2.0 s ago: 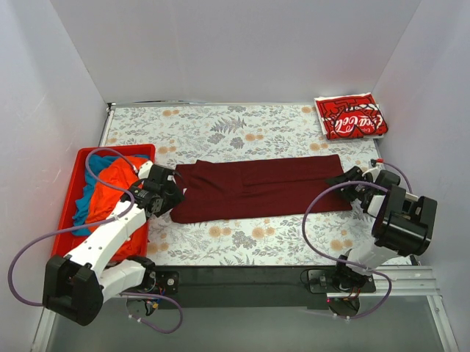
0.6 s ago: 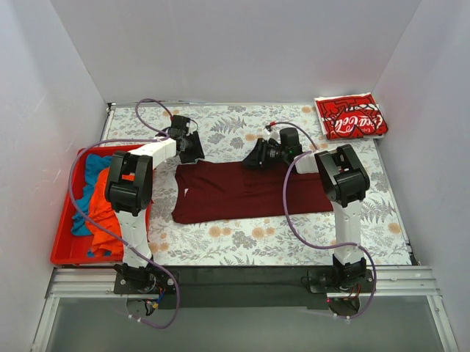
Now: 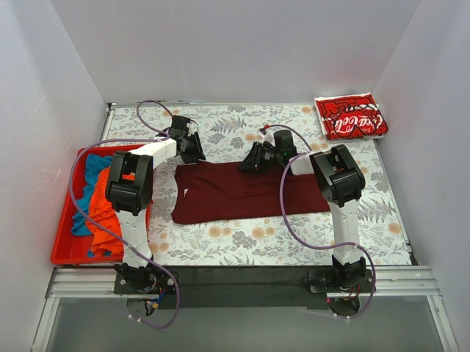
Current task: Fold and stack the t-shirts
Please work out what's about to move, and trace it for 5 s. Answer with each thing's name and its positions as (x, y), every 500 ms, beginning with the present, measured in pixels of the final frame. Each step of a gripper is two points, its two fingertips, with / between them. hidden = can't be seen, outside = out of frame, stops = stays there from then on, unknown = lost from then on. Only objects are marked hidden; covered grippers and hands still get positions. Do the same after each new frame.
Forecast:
robot's left gripper: (199, 161)/(205, 159) (201, 160)/(203, 160) (198, 155)/(199, 154) (198, 154)/(200, 154) (202, 151)/(203, 151) (202, 151)/(203, 150) (200, 156)/(201, 155) (197, 162)/(199, 162) (194, 173)/(196, 173) (190, 183)/(195, 181) (186, 198)/(194, 193)
robot's right gripper: (237, 168)/(239, 169) (238, 169)/(238, 169) (237, 167)/(237, 167) (240, 163)/(240, 163) (242, 165)/(242, 165) (243, 165)/(243, 165) (241, 165)/(241, 165) (241, 173)/(241, 173) (240, 180)/(240, 180) (239, 186)/(242, 185) (266, 189)/(271, 188)

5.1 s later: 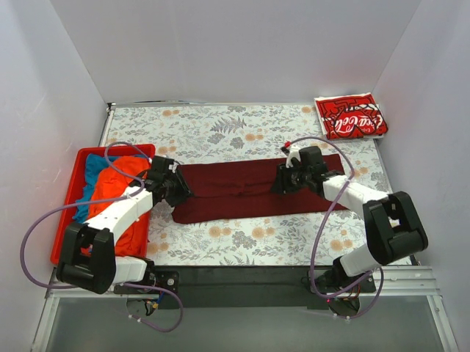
maroon t-shirt: (258, 188) (254, 190) (250, 192) (247, 194) (247, 193) (247, 190) (239, 183) stops
robot's left gripper: (186, 200)/(194, 195) (190, 198)/(194, 195) (185, 149)/(192, 146) (182, 149)/(193, 144) (199, 173)/(206, 170) (206, 150)/(213, 148) (204, 144)/(219, 140) (200, 175)/(217, 170) (197, 240)/(214, 236) (200, 245)/(216, 241) (198, 249)/(214, 244)
robot's right gripper: (270, 190)/(276, 188) (285, 201)/(294, 200) (251, 232)/(259, 228) (252, 232)/(259, 228) (259, 241)/(262, 239) (230, 238)/(233, 237) (223, 228)/(228, 224) (268, 233)/(280, 229) (276, 243)/(287, 240) (273, 241)/(282, 239) (274, 241)/(281, 240)

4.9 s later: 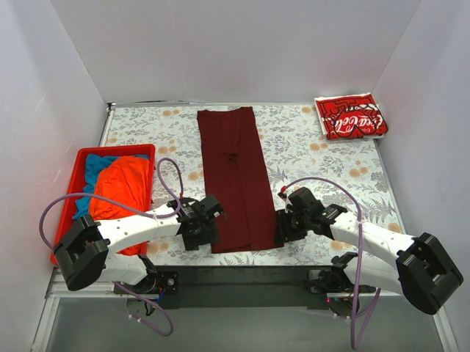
maroon t-shirt: (239, 183) (239, 183) (238, 183) (237, 184) (237, 185) (239, 199) (235, 179) (236, 170) stops
robot's left gripper: (198, 248)/(214, 243) (198, 250)/(213, 246) (197, 252)/(213, 247) (201, 250)/(216, 246) (210, 249)/(213, 249) (209, 267)/(210, 267) (207, 200)/(209, 199) (204, 176)/(205, 175) (204, 174)/(205, 174) (197, 175)/(207, 172) (210, 183)/(220, 179)
robot's right gripper: (275, 241)/(282, 239) (274, 242)/(280, 240) (278, 242)/(278, 242) (276, 243)/(276, 243) (275, 244)/(275, 244) (279, 264)/(279, 264) (269, 202)/(269, 202) (269, 179)/(269, 179) (268, 173)/(268, 173) stops

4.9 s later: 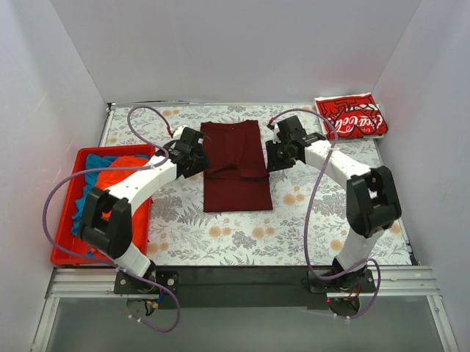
robot's left gripper: (196, 171)/(207, 166) (208, 206)/(216, 204) (208, 206)/(215, 204) (206, 209)/(213, 207) (205, 211)/(212, 208) (203, 198)/(210, 195) (207, 170)/(211, 167) (201, 172)/(207, 167) (201, 211)/(209, 206) (198, 215)/(204, 210) (205, 202)/(210, 198)
robot's right gripper: (267, 171)/(273, 169) (256, 185)/(257, 184) (251, 178)/(251, 178) (239, 162)/(240, 161) (224, 176)/(225, 176) (238, 157)/(239, 157) (253, 166)/(253, 166) (259, 169)/(260, 170) (247, 207)/(248, 207) (253, 212)/(254, 213) (227, 196)/(228, 196)

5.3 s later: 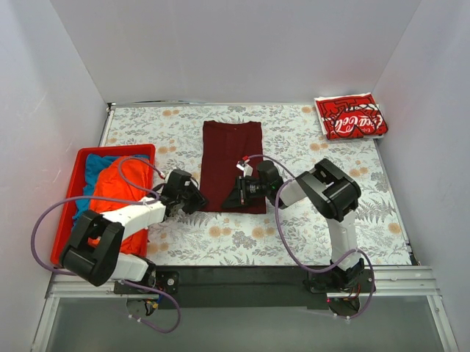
maroon t-shirt: (233, 169) (233, 169) (233, 170) (233, 170) (233, 170) (232, 172) (231, 178) stops
robot's left gripper: (203, 205)/(208, 201) (197, 209)/(204, 203) (188, 209)/(205, 203) (194, 210)/(202, 207) (196, 211)/(203, 209) (206, 217)/(207, 216) (208, 226)/(209, 225) stops
robot's right gripper: (221, 205)/(222, 205) (231, 207)/(232, 207) (257, 198)/(268, 197) (272, 207)/(284, 206) (271, 210)/(283, 208) (266, 216)/(278, 213) (269, 218)/(279, 215) (268, 215)/(276, 213) (269, 217)/(275, 216) (269, 218)/(274, 217) (270, 218)/(270, 218)

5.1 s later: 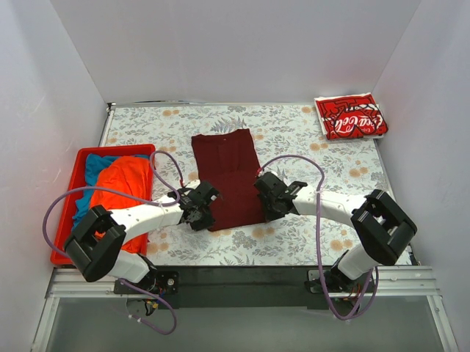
maroon t-shirt: (231, 180) (241, 220) (244, 217) (244, 206) (243, 204) (241, 201) (239, 198) (239, 198) (239, 195) stops
robot's left gripper: (208, 229)/(210, 228) (210, 277)/(212, 277) (221, 235)/(223, 234) (214, 211)/(216, 210) (206, 193)/(208, 192) (205, 186)/(207, 185) (202, 181)/(208, 178) (202, 174)/(212, 169) (211, 175)/(217, 171) (210, 168)/(218, 162) (211, 183)/(218, 179)
robot's right gripper: (270, 219)/(270, 219) (281, 272)/(281, 272) (284, 230)/(284, 230) (281, 206)/(281, 206) (276, 188)/(276, 188) (269, 180)/(269, 180) (266, 177)/(270, 176) (259, 176)/(266, 174) (250, 171)/(254, 172) (257, 163)/(261, 166) (253, 191)/(256, 192)

